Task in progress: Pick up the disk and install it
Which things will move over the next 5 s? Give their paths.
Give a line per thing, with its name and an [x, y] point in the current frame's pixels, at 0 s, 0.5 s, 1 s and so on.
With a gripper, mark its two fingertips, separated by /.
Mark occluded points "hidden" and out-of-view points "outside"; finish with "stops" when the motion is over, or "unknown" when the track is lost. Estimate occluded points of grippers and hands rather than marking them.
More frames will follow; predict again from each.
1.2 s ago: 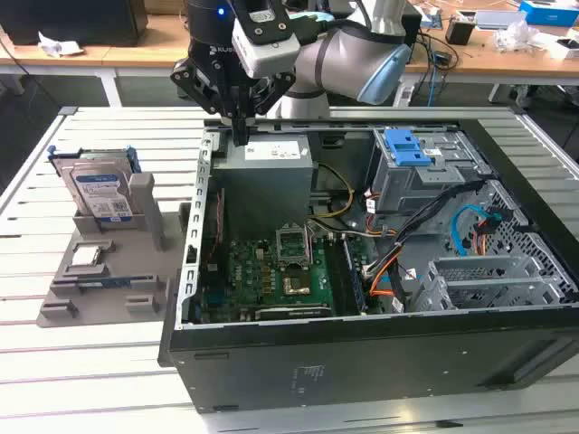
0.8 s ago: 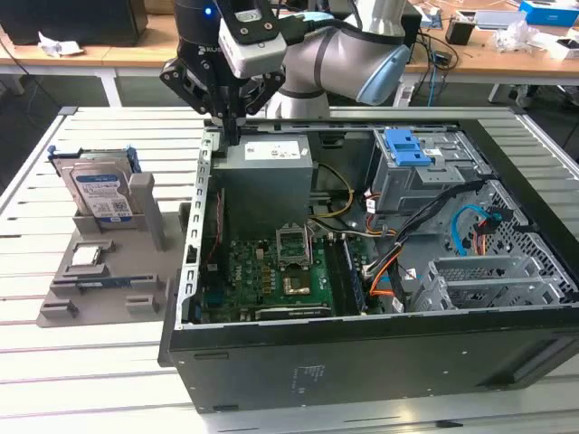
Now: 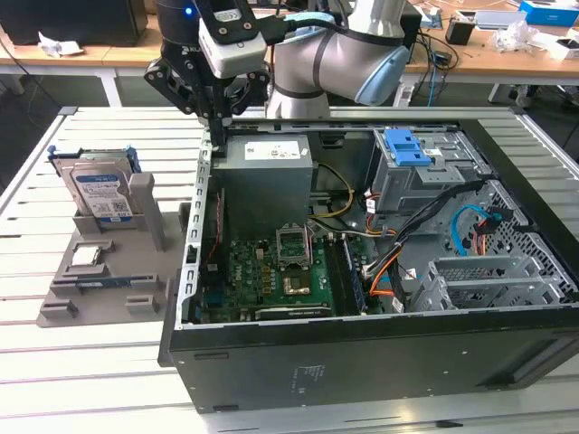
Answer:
gripper: [225, 142]/[224, 142] [214, 142]/[214, 142] [190, 143]/[190, 143] [174, 143]/[174, 143] [158, 143]/[158, 143] [136, 143]/[135, 143] [114, 142]/[114, 142] [94, 142]/[93, 142] [73, 143]/[72, 143] [62, 144]/[61, 144] [54, 147]/[54, 147]

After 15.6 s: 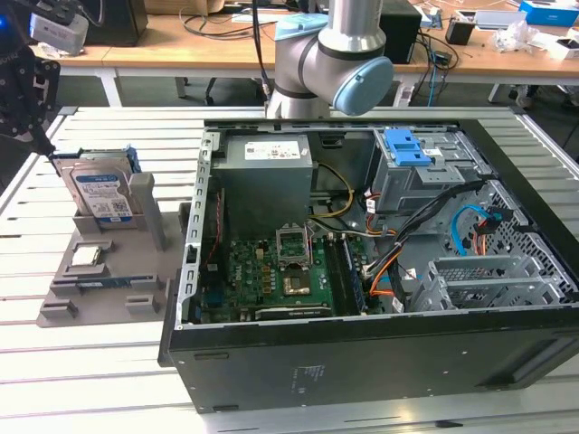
gripper: [45, 154]/[45, 154] [45, 154]/[45, 154] [44, 154]/[44, 155] [44, 155]/[44, 155] [46, 152]/[42, 157] [50, 145]/[38, 163] [60, 135]/[44, 159] [69, 134]/[54, 157] [72, 138]/[59, 161] [75, 144]/[62, 166] [82, 152]/[71, 175]

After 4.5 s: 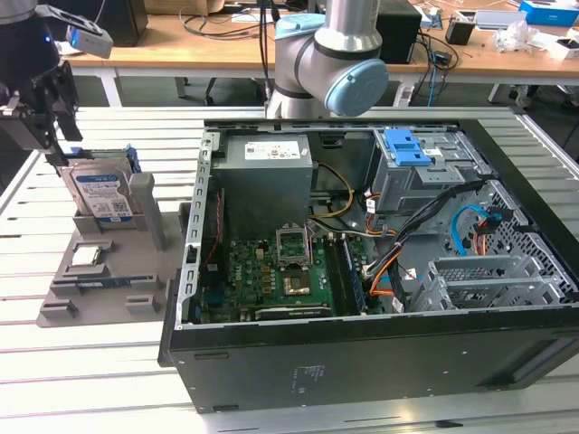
gripper: [75, 144]/[62, 166] [82, 152]/[71, 175] [83, 155]/[72, 177] [84, 158]/[74, 180] [85, 160]/[75, 183] [87, 165]/[78, 188] [88, 166]/[78, 189] [88, 166]/[78, 189] [87, 171]/[80, 186] stops

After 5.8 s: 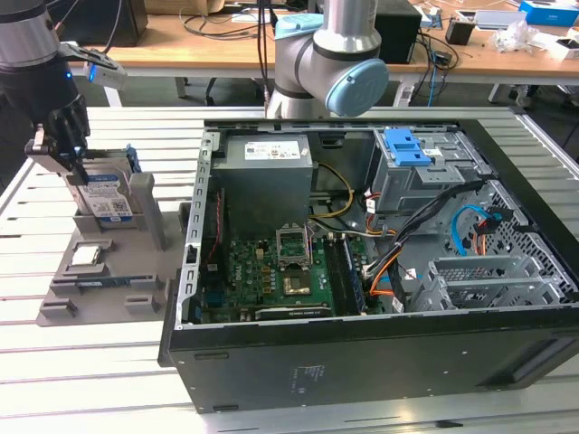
hard disk in blue caddy: [102, 186] [101, 183] [100, 180] [98, 176] [96, 172] [93, 166] [91, 161] [88, 154] [84, 145] [80, 134] [76, 123]
gripper: [86, 173]/[81, 185] [84, 168]/[79, 181] [83, 165]/[77, 177] [81, 160]/[75, 173] [78, 154]/[72, 166] [75, 148]/[69, 160] [72, 142]/[66, 155] [69, 136]/[63, 148] [65, 126]/[58, 138] [60, 116]/[53, 128] [53, 101]/[46, 113]

